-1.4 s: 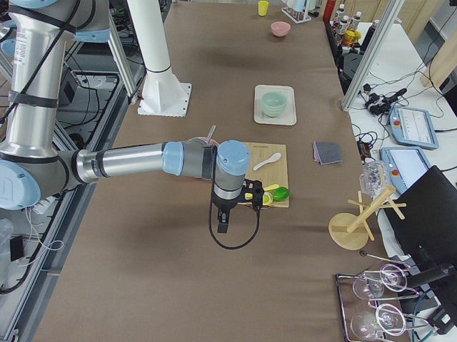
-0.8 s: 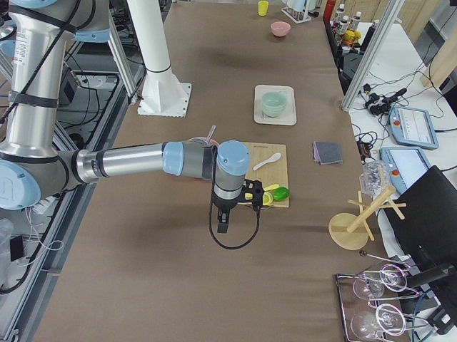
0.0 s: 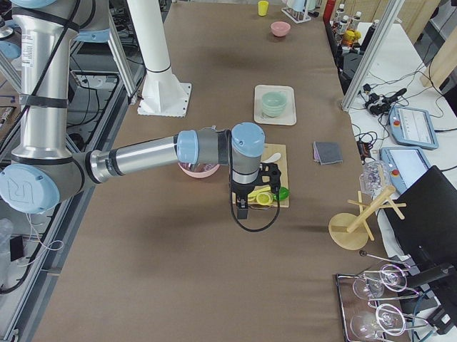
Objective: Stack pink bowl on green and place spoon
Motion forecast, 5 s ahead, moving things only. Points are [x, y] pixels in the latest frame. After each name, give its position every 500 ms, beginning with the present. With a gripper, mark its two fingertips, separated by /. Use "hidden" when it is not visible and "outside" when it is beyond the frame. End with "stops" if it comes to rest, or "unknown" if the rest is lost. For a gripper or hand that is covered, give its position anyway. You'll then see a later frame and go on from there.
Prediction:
robot's left gripper: outside outside outside/[267, 3] outside/[266, 4] outside/[266, 4] outside/[266, 4] [267, 0]/[266, 5] [267, 3]/[267, 8] [270, 12]/[269, 19] [273, 17]/[274, 24] [271, 19]/[272, 25]
robot's right gripper: [246, 188]/[249, 212] [251, 187]/[256, 210] [256, 177]/[263, 199] [262, 168]/[271, 187] [263, 169]/[272, 189] [264, 167]/[274, 187] [266, 164]/[277, 182] [267, 170]/[276, 190] stops

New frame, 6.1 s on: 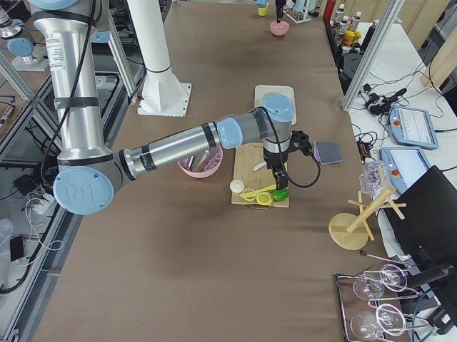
small pink bowl: [279, 28] [284, 29] [288, 30] [292, 31] [287, 56] [281, 83] [279, 88] [276, 93] [273, 97] stops
robot's left gripper: [273, 23]/[274, 24] [274, 23]/[274, 24] [277, 24]/[277, 24] [285, 28]/[285, 28] [278, 54]/[278, 54] [273, 76]/[273, 77] [267, 83]/[267, 84] [268, 87]/[268, 87] [264, 91]/[265, 91] stops

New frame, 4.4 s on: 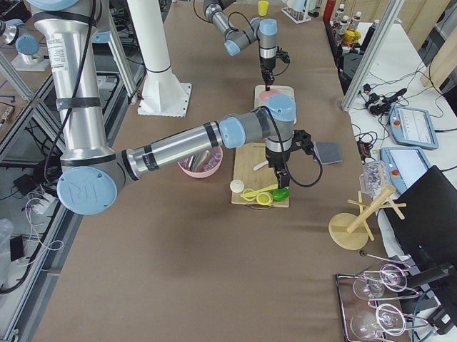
robot's left gripper: [263, 92]/[264, 93] [264, 92]/[264, 93] [264, 90]/[266, 94] [270, 66]/[273, 72] [277, 32]/[277, 37] [273, 1]/[269, 6] outside stops
robot's right gripper: [272, 168]/[281, 187] [272, 167]/[282, 186] [272, 167]/[282, 186] [273, 164]/[282, 183] [271, 160]/[280, 178] [271, 152]/[279, 170] [271, 151]/[279, 167] [264, 156]/[273, 169] [262, 159]/[269, 169] [260, 161]/[266, 169] [261, 163]/[264, 167]

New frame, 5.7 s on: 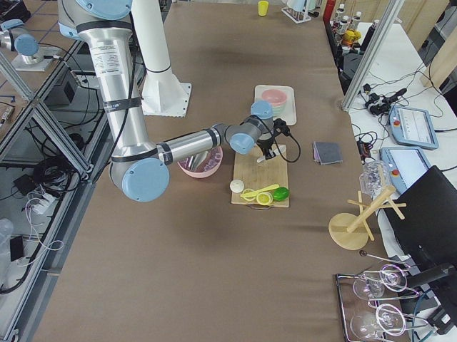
white spoon: [272, 153] [274, 123] [276, 93] [274, 93] [271, 100] [269, 99] [267, 98] hidden hidden [267, 98] [267, 98]
robot's right gripper: [268, 151]/[270, 153] [271, 115]/[272, 117] [270, 90]/[270, 92] [268, 91]/[268, 93] [266, 97]/[266, 99] [267, 94]/[266, 100] [274, 97]/[274, 107] [293, 112]/[292, 125] [301, 147]/[302, 165] [277, 200]/[279, 224] [247, 212]/[248, 237]

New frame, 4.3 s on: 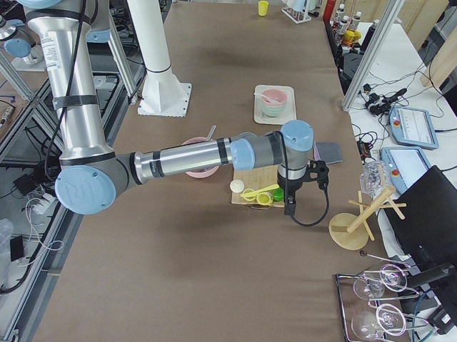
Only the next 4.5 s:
robot's right gripper: [291, 182]/[293, 203] [256, 212]/[256, 237] [243, 211]/[244, 236] [242, 207]/[244, 232] [242, 204]/[243, 229] stops

